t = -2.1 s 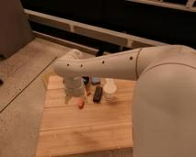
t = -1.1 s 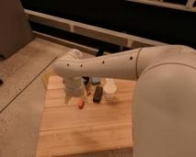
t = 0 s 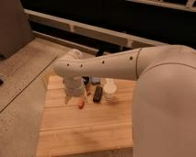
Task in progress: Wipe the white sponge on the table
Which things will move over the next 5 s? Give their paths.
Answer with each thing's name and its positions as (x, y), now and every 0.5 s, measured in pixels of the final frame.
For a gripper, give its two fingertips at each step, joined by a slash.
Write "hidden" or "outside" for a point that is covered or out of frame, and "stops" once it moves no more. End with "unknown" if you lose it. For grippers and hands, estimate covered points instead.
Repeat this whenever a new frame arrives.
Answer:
robot's right gripper: (68, 104)/(87, 102) (72, 101)/(91, 97) (75, 85)/(91, 77) (69, 76)/(85, 68) (70, 74)/(85, 66) (73, 71)/(88, 64) (78, 64)/(93, 57) (85, 66)/(98, 60) (90, 70)/(102, 64) (90, 70)/(102, 64) (88, 72)/(101, 66)

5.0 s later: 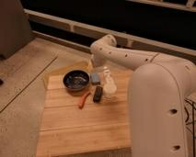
robot's right gripper: (88, 72)/(101, 66) (90, 71)/(103, 64) (93, 72)/(106, 66) (92, 74)/(104, 69) (94, 77)/(106, 73) (93, 78)/(104, 74) (88, 78)/(100, 73) (88, 79)/(99, 74) (93, 80)/(104, 75) (92, 78)/(103, 74) (95, 77)/(106, 72)

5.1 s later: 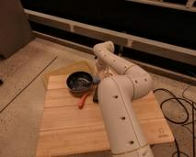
black bowl: (80, 82) (80, 82) (80, 82) (76, 83) stops
grayish-white sponge: (96, 79) (96, 79) (96, 79) (92, 79) (92, 79) (95, 78) (97, 74) (97, 74) (98, 77) (96, 77) (94, 77)
robot's right gripper: (95, 77)/(106, 72) (95, 79)/(106, 74) (93, 80)/(104, 75) (89, 80)/(100, 75) (95, 79)/(101, 77) (98, 79)/(101, 78) (98, 74)/(101, 74) (101, 74)/(103, 73) (101, 80)/(103, 79) (98, 78)/(100, 77) (95, 78)/(97, 77)

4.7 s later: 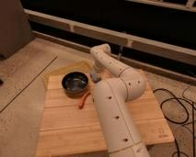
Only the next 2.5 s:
grayish-white sponge: (96, 77) (92, 77) (91, 81) (96, 86) hidden hidden
black rectangular block: (98, 94) (98, 94) (98, 94) (100, 97) stops
robot's right gripper: (96, 78)/(99, 77) (94, 78)/(96, 77) (91, 82)/(94, 81) (101, 86)/(103, 85) (104, 85)/(107, 84) (104, 81)/(106, 80)

